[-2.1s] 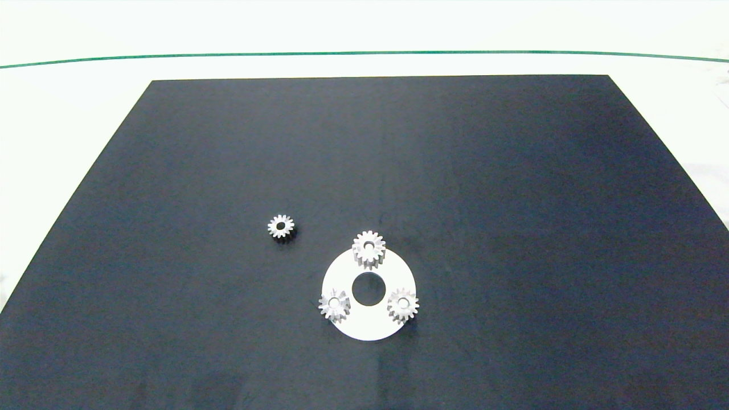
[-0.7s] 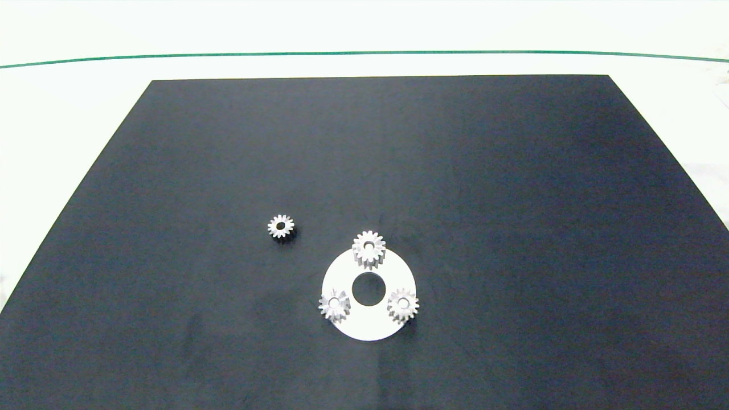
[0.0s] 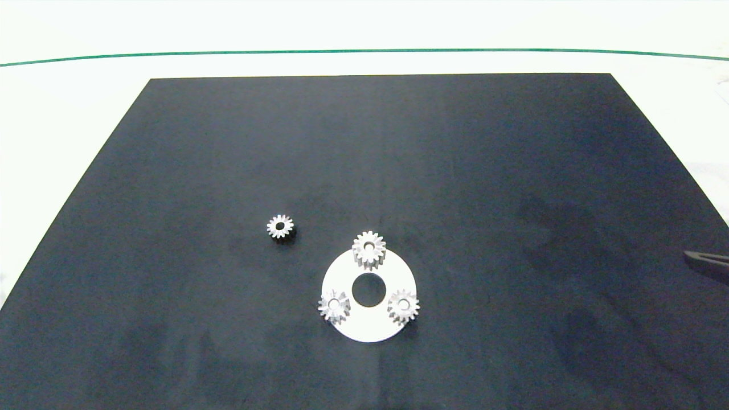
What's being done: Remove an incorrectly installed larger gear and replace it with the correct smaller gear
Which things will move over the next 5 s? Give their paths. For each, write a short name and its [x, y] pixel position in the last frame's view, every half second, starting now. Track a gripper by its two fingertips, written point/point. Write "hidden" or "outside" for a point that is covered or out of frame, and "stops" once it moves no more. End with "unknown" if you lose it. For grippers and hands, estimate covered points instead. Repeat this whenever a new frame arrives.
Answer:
robot's right gripper: [680, 243]/outside [486, 211]/[537, 161] [410, 230]/[461, 182] [369, 255]/[418, 208] [362, 267]/[408, 221] [357, 267]/[402, 224] [363, 264]/[403, 227] [363, 260]/[396, 230] [365, 258]/[391, 234] [369, 256]/[388, 238] [373, 254]/[385, 243]

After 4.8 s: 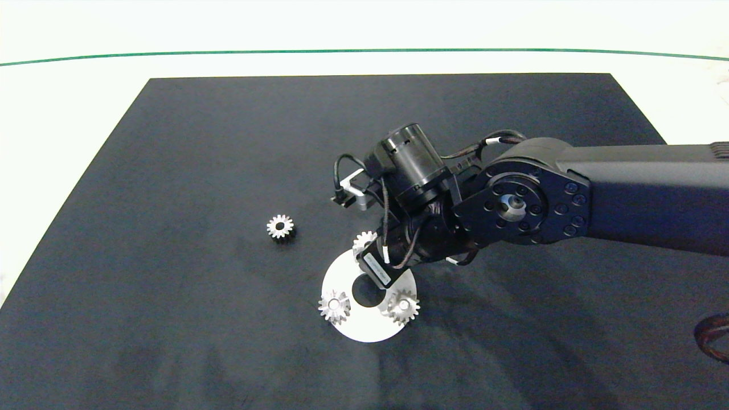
robot's right gripper: [371, 256]/[386, 242] [376, 254]/[389, 242] [371, 254]/[384, 241] [376, 252]/[389, 240] [359, 257]/[408, 212] [366, 248]/[412, 196] [383, 286]/[419, 234] [381, 286]/[421, 238] [356, 252]/[406, 212] [348, 258]/[397, 218] [352, 262]/[398, 224]

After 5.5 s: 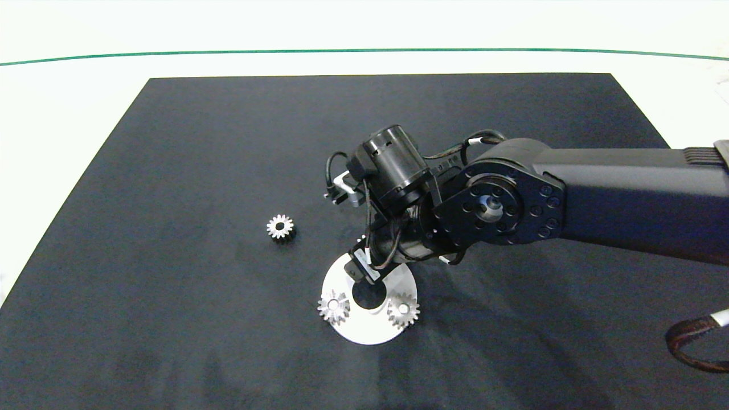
large silver gear: [370, 251] [370, 251] [370, 251] [370, 251] [369, 251] [367, 248] [382, 226] [433, 232] [475, 248] stops
robot's left gripper: outside outside outside outside outside outside outside outside outside outside outside/[36, 243]
robot's right gripper: [353, 262]/[397, 226] [357, 261]/[393, 230] [359, 257]/[388, 233] [363, 257]/[385, 239] [367, 257]/[384, 243] [361, 255]/[379, 240] [372, 235]/[391, 220] [427, 235]/[446, 222] [451, 261]/[501, 235] [475, 252]/[530, 226] [594, 248]/[666, 211]

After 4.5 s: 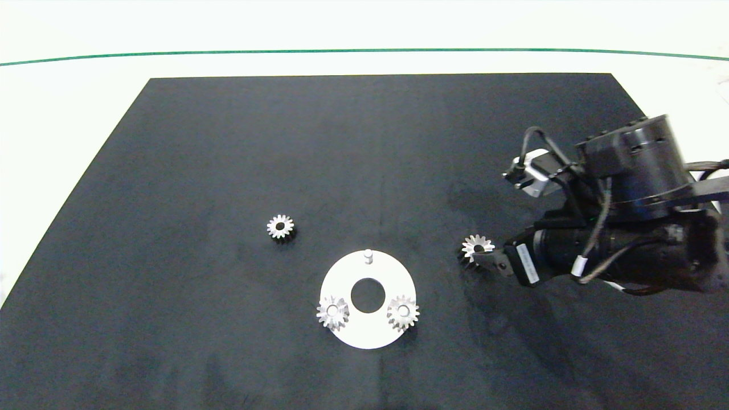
robot's left gripper: outside outside/[51, 240] [225, 188]/[293, 218] [262, 191]/[319, 219] [255, 200]/[309, 224] [259, 205]/[310, 227] [246, 213]/[296, 234] [260, 216]/[309, 238] [269, 215]/[313, 235] [273, 220]/[309, 237] [276, 222]/[305, 236]
robot's right gripper: [480, 251]/[536, 225] [602, 247]/[675, 208] [694, 235]/outside [702, 241]/outside [703, 241]/outside [703, 241]/outside [699, 245]/outside [694, 247]/outside [690, 249]/outside stops

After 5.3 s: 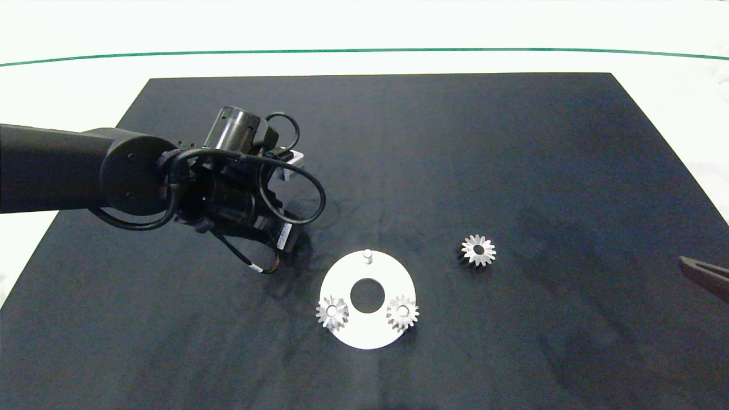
small silver gear: hidden hidden hidden [300, 229] [341, 232] hidden hidden hidden hidden hidden hidden
robot's left gripper: [278, 225]/[302, 237] [278, 228]/[295, 237] [274, 226]/[289, 234] [305, 233]/[322, 245] [332, 225]/[349, 237] [347, 233]/[364, 246] [360, 241]/[376, 254] [366, 242]/[382, 255] [367, 244]/[383, 256] [362, 244]/[378, 257] [360, 245]/[376, 257]
robot's right gripper: [687, 253]/outside [685, 255]/outside [685, 255]/outside [682, 259]/outside [687, 259]/outside [685, 261]/outside [682, 262]/outside stops

